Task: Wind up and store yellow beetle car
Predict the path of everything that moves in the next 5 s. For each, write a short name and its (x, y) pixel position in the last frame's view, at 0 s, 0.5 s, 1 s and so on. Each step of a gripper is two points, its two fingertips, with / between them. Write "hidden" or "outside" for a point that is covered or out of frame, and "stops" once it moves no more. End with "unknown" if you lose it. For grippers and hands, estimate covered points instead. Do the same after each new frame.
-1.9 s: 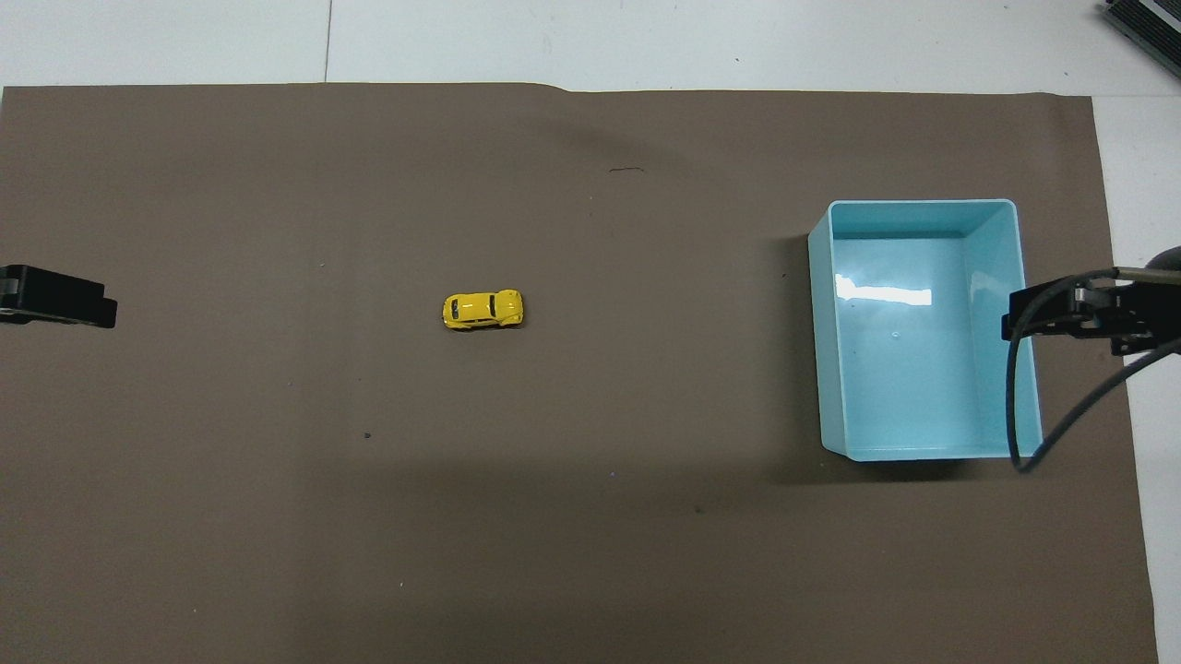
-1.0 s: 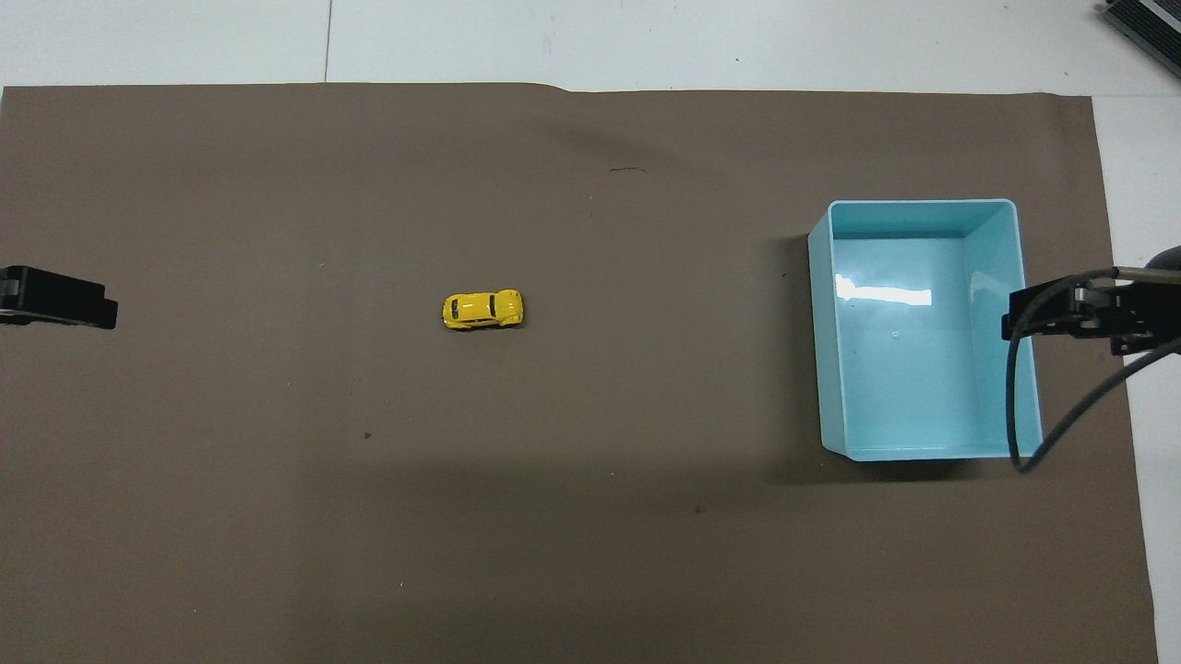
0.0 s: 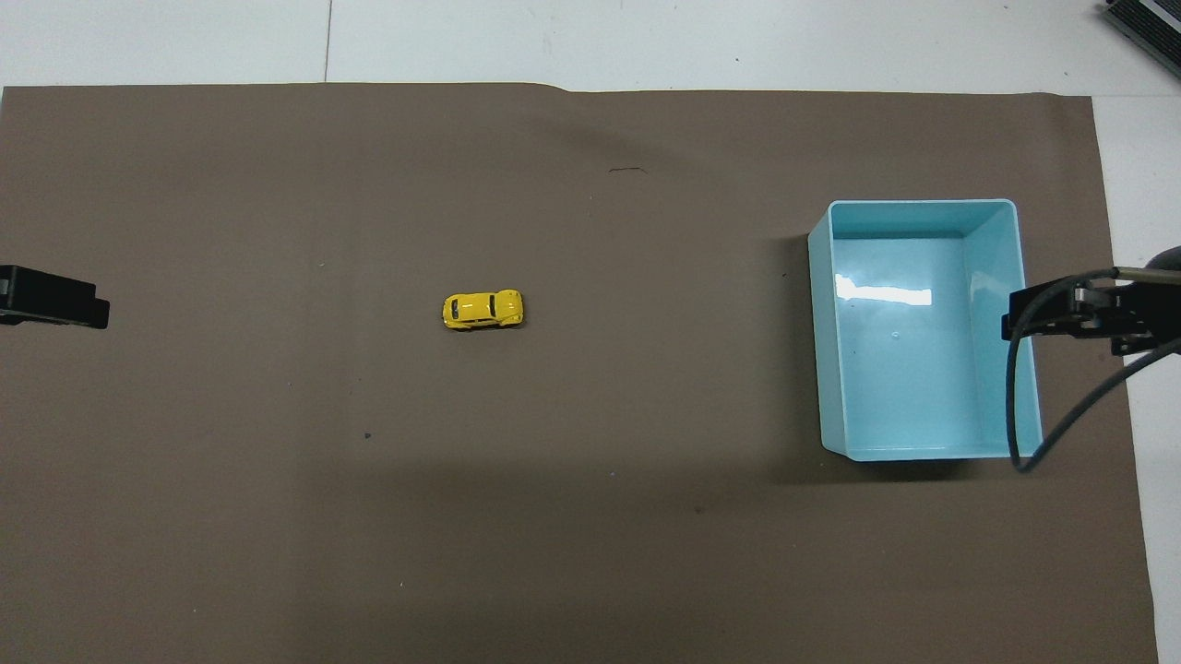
robot's left gripper: (83, 315)/outside (82, 315)/outside (82, 315)/outside (82, 315)/outside (82, 315)/outside (82, 315)/outside (82, 315)/outside (83, 318)/outside (84, 324)/outside (99, 313)/outside (197, 302)/(114, 364)

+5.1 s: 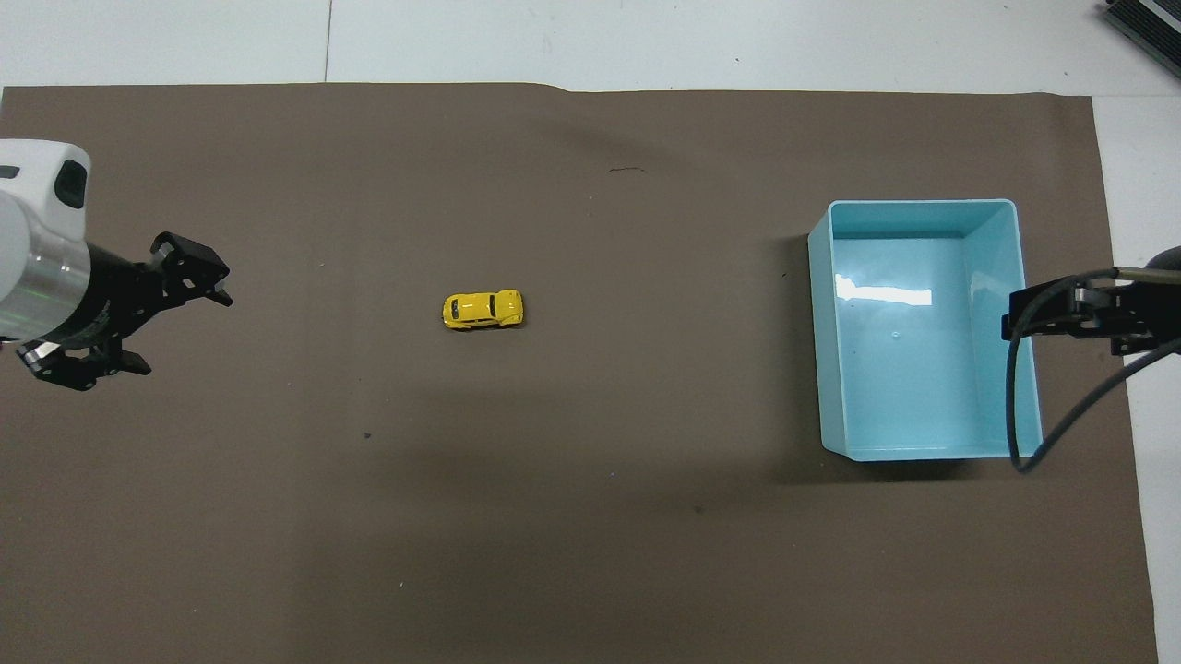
yellow beetle toy car: (484, 310) (484, 310) (484, 310) (484, 310) (484, 310) (484, 310) (484, 310) (473, 308) (416, 301) (385, 299) (398, 300)
robot's left gripper: (213, 298)/(136, 364) (292, 263)/(267, 347) (405, 264)/(406, 338) (462, 268)/(469, 336) (469, 273)/(479, 336) (473, 280)/(482, 331) (477, 294)/(480, 322) (468, 293)/(469, 321) (406, 285)/(408, 313) (363, 282)/(363, 310) (360, 277)/(359, 321)

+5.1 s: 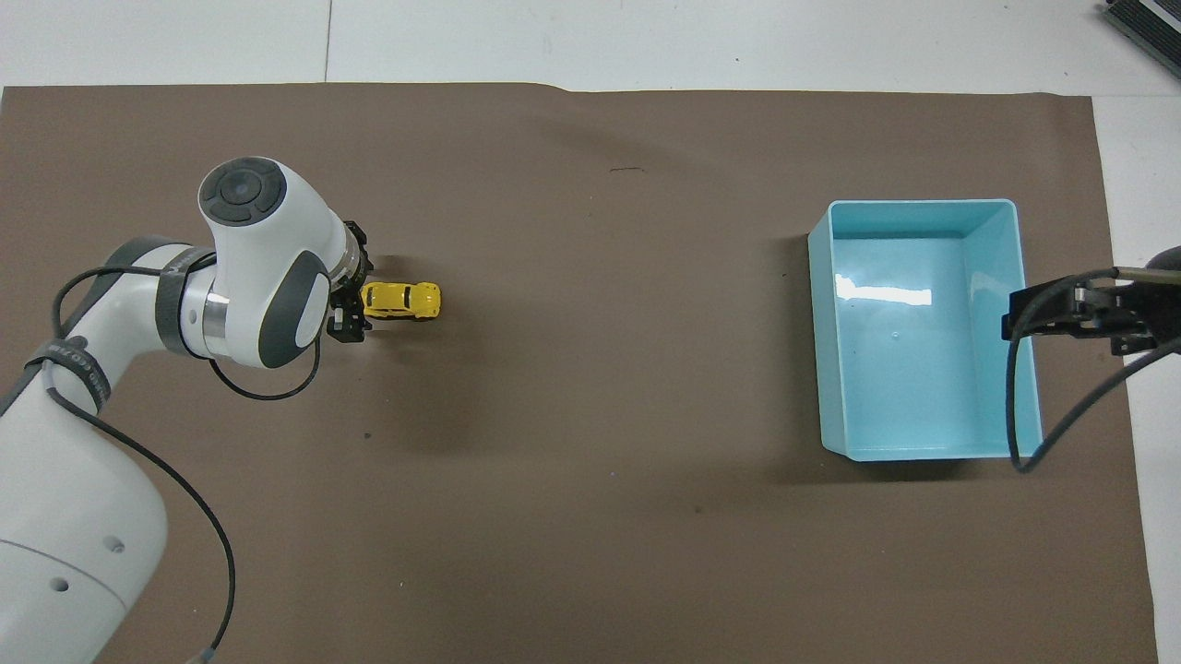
yellow beetle toy car: (400, 301) (583, 301) (761, 295) (773, 297) stops
robot's left gripper: (358, 272)/(358, 324) (347, 253)/(347, 317) (341, 236)/(341, 302) (340, 216)/(333, 285) (309, 201)/(283, 272) (276, 195)/(225, 259) (244, 219)/(164, 258) (216, 265)/(119, 274) (151, 307)/(37, 305) stops
robot's right gripper: (1115, 341)/(1012, 327) (1115, 341)/(1012, 327) (1115, 341)/(1012, 327) (1115, 341)/(1012, 327) (1126, 342)/(1023, 326) (1134, 342)/(1031, 325) (1129, 341)/(1026, 327) (1125, 336)/(1023, 327) (1083, 318)/(981, 316) (1023, 304)/(926, 293) (946, 314)/(858, 281)

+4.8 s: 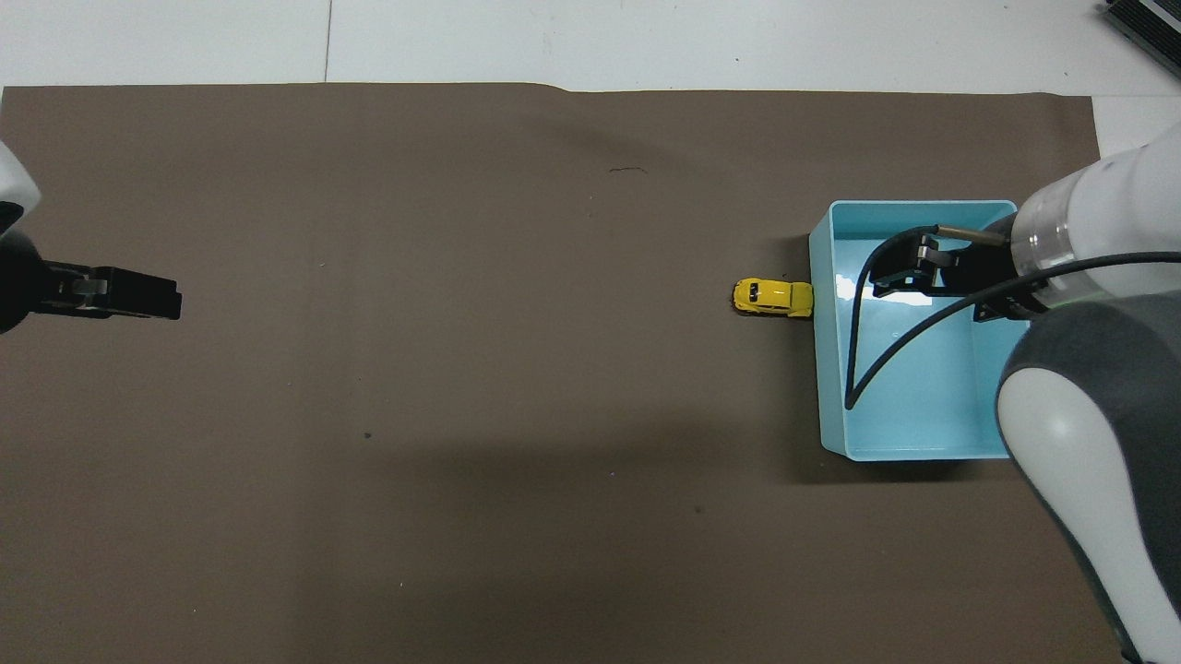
robot's left gripper: (159, 306)/(46, 303) (143, 309)/(31, 302) (143, 311)/(30, 304) (132, 326)/(20, 320) stops
robot's right gripper: (974, 308)/(881, 286) (907, 323)/(828, 275) (848, 328)/(786, 271) (842, 321)/(795, 253) (826, 321)/(806, 243) (801, 319)/(788, 246) (786, 320)/(776, 252) (775, 323)/(768, 260) (771, 332)/(764, 274) (767, 315)/(764, 285) (765, 314)/(760, 284)

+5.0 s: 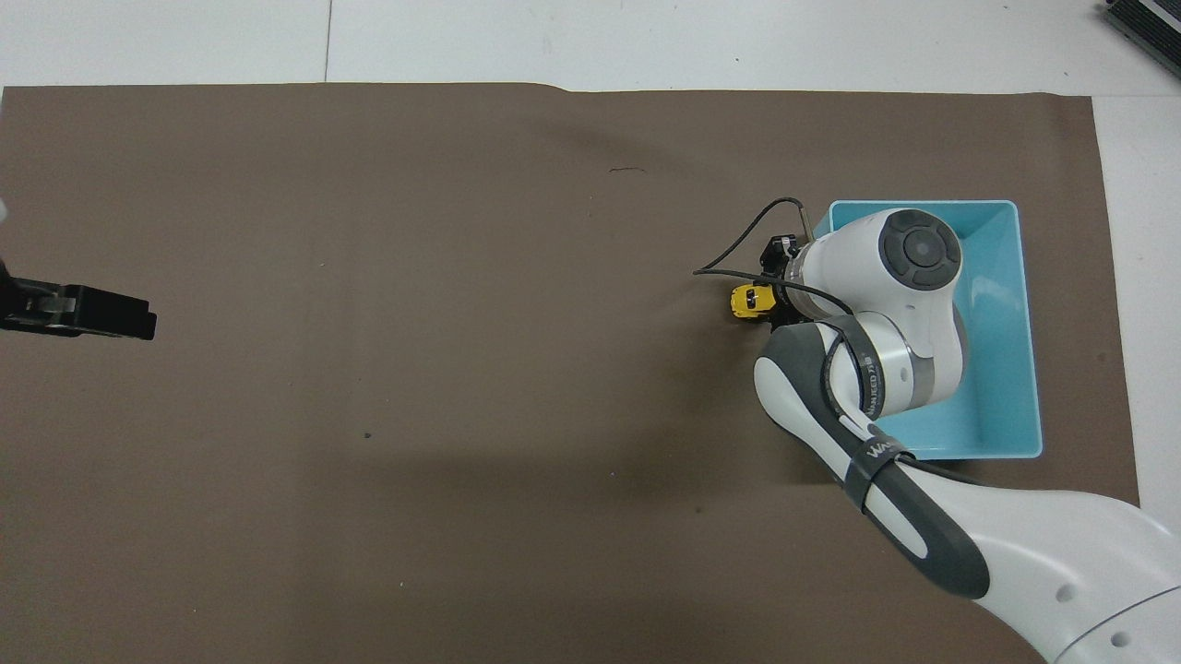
yellow beetle toy car: (771, 301) (768, 290) (782, 291) (801, 298) (842, 307) (892, 314) (930, 320) (936, 333) (930, 343) (916, 352) (907, 357)
robot's right gripper: (765, 314)/(760, 284) (761, 305)/(755, 272) (780, 309)/(768, 275) (807, 313)/(788, 282) (844, 319)/(818, 294) (904, 325)/(873, 308) (945, 333)/(910, 326) (954, 343)/(922, 342) (946, 351)/(915, 353) (933, 361)/(903, 365) (920, 367)/(891, 371)

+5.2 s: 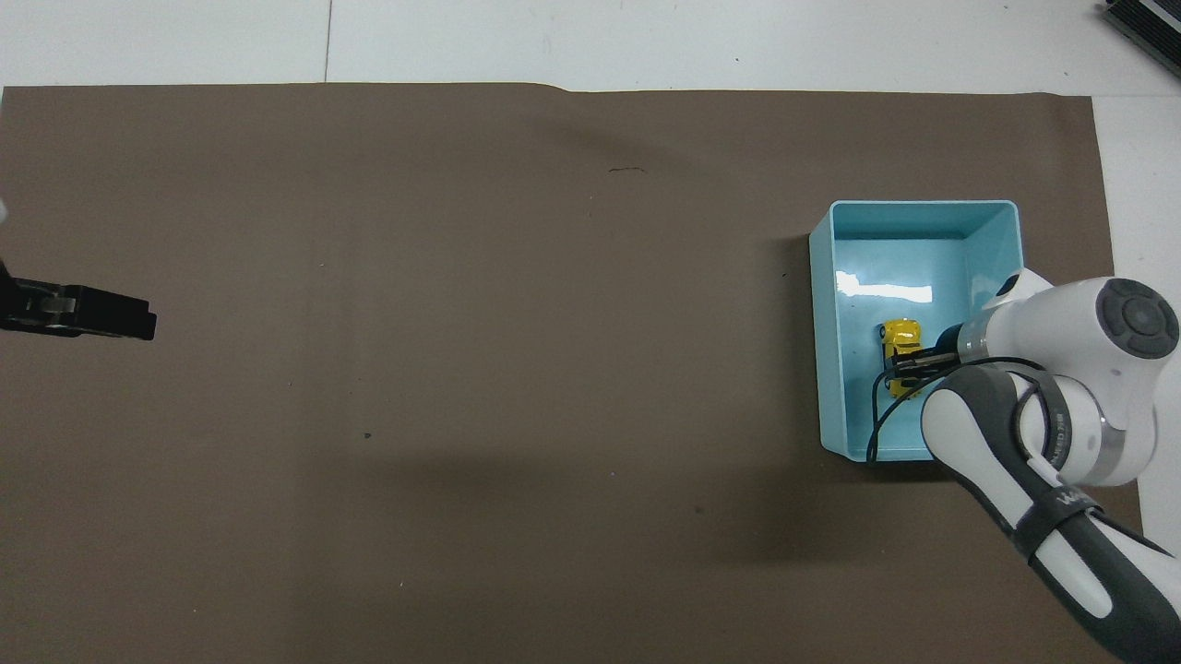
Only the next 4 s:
robot's right gripper: (920, 365)/(891, 369) (927, 361)/(882, 368) (962, 326)/(896, 334) (980, 314)/(904, 311) (1000, 316)/(917, 304) (1036, 314)/(946, 302) (1061, 310)/(967, 297) (1075, 302)/(977, 294) (1077, 291)/(979, 285)

